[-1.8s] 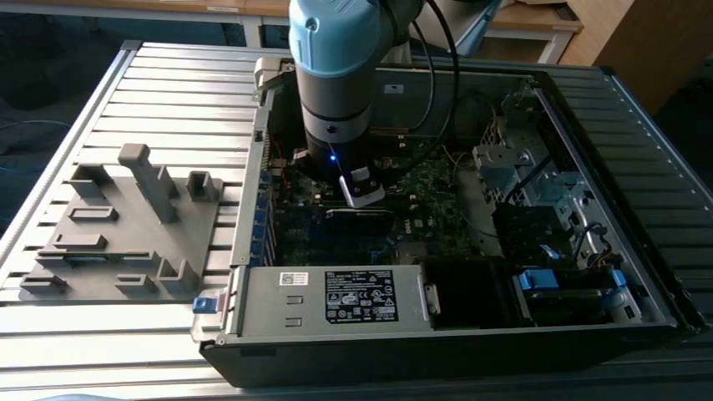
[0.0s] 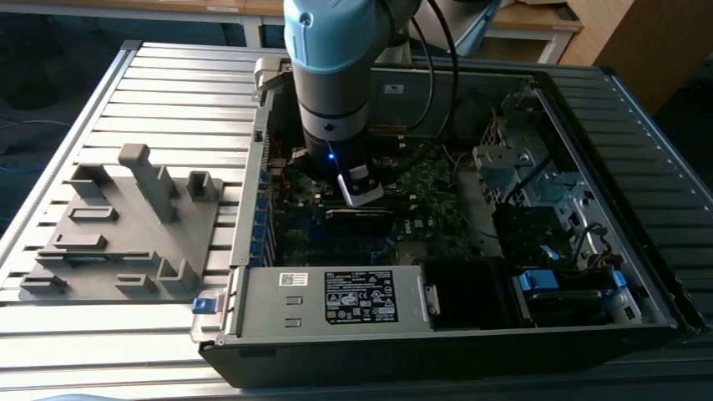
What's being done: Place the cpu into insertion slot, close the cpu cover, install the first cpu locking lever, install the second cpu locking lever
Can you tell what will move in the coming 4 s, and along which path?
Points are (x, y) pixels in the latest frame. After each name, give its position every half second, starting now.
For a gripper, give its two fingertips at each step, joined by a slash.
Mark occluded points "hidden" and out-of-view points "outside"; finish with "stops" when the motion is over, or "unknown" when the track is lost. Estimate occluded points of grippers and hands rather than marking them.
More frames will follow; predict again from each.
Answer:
gripper: (342, 194)/(342, 194) (342, 194)/(342, 194) (342, 191)/(342, 191) (342, 187)/(342, 187) (343, 186)/(342, 186) (350, 184)/(350, 184) (358, 183)/(358, 183) (359, 175)/(359, 175) (365, 171)/(365, 171)

